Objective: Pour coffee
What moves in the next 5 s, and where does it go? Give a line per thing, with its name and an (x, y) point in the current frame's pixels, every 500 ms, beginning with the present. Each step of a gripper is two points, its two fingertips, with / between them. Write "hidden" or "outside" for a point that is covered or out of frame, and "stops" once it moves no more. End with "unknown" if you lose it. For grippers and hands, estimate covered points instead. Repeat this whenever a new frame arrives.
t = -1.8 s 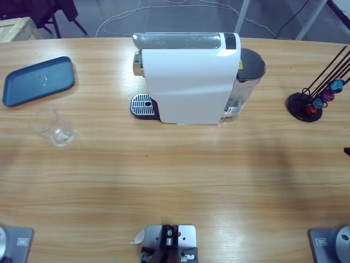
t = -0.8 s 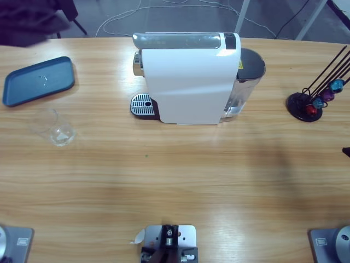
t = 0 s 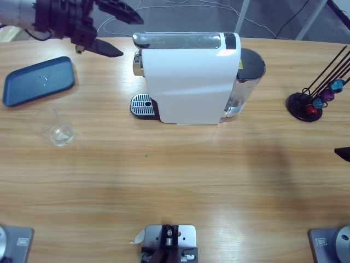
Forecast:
silver coffee machine lid: (177, 41) (177, 41) (177, 38) (193, 28) (217, 18) stops
left gripper: (124, 54)/(144, 23) (132, 46)/(142, 32) (136, 36)/(141, 31) (135, 28)/(141, 22) outside (89, 97)/(59, 61) (91, 78)/(57, 46) (98, 73)/(64, 45) (99, 67)/(64, 38) stops
right gripper: (334, 151)/(335, 149) (331, 152)/(332, 149) (329, 152)/(330, 150) (328, 152)/(329, 150) outside (334, 95)/(336, 91) (319, 94)/(322, 90) (319, 94)/(323, 89) (328, 92)/(331, 87) (329, 91)/(332, 86) (335, 87)/(338, 82)

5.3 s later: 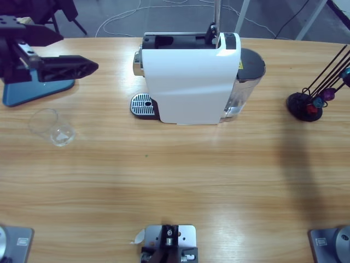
silver coffee machine lid: (217, 18) (217, 18) (217, 18) (217, 18) (217, 18) (217, 18) (217, 18) (217, 18) (217, 18) (211, 18) (188, 21)
blue coffee capsule: (347, 75) hidden (279, 48) (161, 28) (153, 31) (155, 35) hidden hidden hidden hidden hidden
left gripper: (99, 66)/(64, 38) (99, 67)/(64, 39) (95, 71)/(61, 41) (83, 70)/(49, 39) (78, 68)/(43, 38) (76, 67)/(42, 37) (74, 66)/(39, 36) (71, 66)/(36, 35) (68, 65)/(33, 34) (62, 62)/(34, 36) (43, 44)/(39, 41)
right gripper: (343, 80)/(346, 76) outside (275, 55)/(286, 43) (165, 38)/(169, 22) (156, 40)/(158, 25) (157, 43)/(159, 30) (189, 45)/(196, 29) (228, 45)/(241, 27) (263, 18)/(276, 5) outside (186, 8)/(188, 5)

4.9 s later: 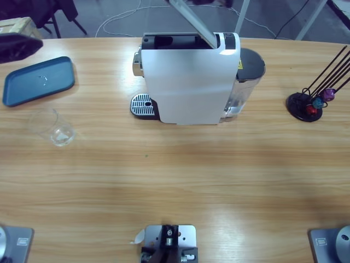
silver coffee machine lid: (191, 18) (178, 33) (176, 39) stops
clear glass cup: (52, 128) (52, 128) (52, 128) (52, 128) (52, 128) (52, 128) (58, 120) (68, 108) (88, 94) (118, 92) (133, 92)
left gripper: (43, 44)/(39, 41) (42, 45)/(38, 42) (43, 51)/(17, 33) (46, 77)/(26, 64) (54, 103)/(51, 98) (63, 118)/(65, 113) (75, 120)/(71, 109) (88, 115)/(74, 93) (106, 106)/(92, 77) (130, 105)/(122, 77) (145, 104)/(138, 78)
right gripper: (191, 2)/(194, 0) (164, 31)/(164, 26) (157, 42)/(157, 36) (188, 77)/(207, 60) (224, 124)/(258, 100) (236, 144)/(272, 122) (248, 148)/(285, 125) (267, 150)/(304, 123) (285, 152)/(322, 123) (284, 153)/(321, 124) (278, 153)/(315, 124)

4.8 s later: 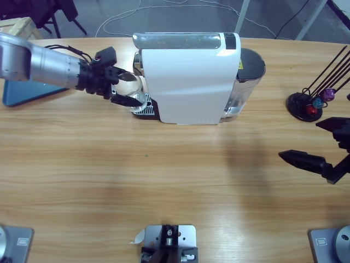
left gripper: (143, 104)/(137, 78) (147, 104)/(140, 78) (136, 105)/(127, 76) (112, 103)/(98, 73) (99, 101)/(80, 74) (87, 98)/(62, 76) (80, 97)/(52, 77) (82, 98)/(54, 79) stops
right gripper: (278, 153)/(315, 124) (277, 152)/(314, 123) (274, 148)/(312, 119) (266, 127)/(300, 101) (255, 88)/(277, 70) (244, 49)/(254, 40) (234, 28)/(236, 26) (228, 34)/(231, 31) (227, 35)/(229, 32) (227, 20)/(229, 17) (226, 20)/(228, 17)

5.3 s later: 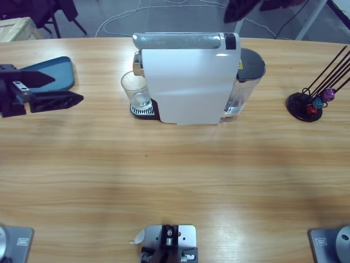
left gripper: (84, 98)/(56, 80) (85, 97)/(56, 79) (85, 97)/(57, 78) (86, 97)/(58, 79) (87, 97)/(59, 80) (88, 98)/(59, 81) (88, 98)/(60, 81) (90, 99)/(62, 83) (91, 100)/(62, 83) (92, 100)/(63, 84) (93, 101)/(65, 85)
right gripper: (224, 22)/(226, 20) (235, 15)/(237, 12) (227, 31)/(229, 28) (227, 34)/(229, 31) (230, 33)/(232, 30) (230, 34)/(232, 31) (229, 35)/(231, 32) (222, 16)/(224, 13) (227, 13)/(229, 10) (231, 21)/(233, 18) (229, 32)/(231, 29)

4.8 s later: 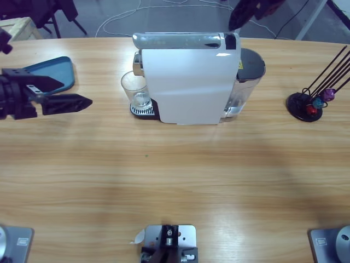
left gripper: (93, 101)/(65, 85) (94, 101)/(65, 84) (94, 101)/(66, 84) (94, 100)/(66, 83) (91, 98)/(63, 81) (89, 95)/(61, 78) (89, 99)/(62, 79) (86, 110)/(60, 87) (87, 113)/(62, 89) (79, 113)/(55, 88) (74, 115)/(49, 89)
right gripper: (229, 31)/(231, 28) (228, 33)/(230, 30) (230, 22)/(232, 20) (225, 23)/(227, 20) (246, 53)/(270, 38) (266, 83)/(312, 56) (288, 130)/(323, 105) (288, 131)/(322, 106) (287, 132)/(321, 107) stops

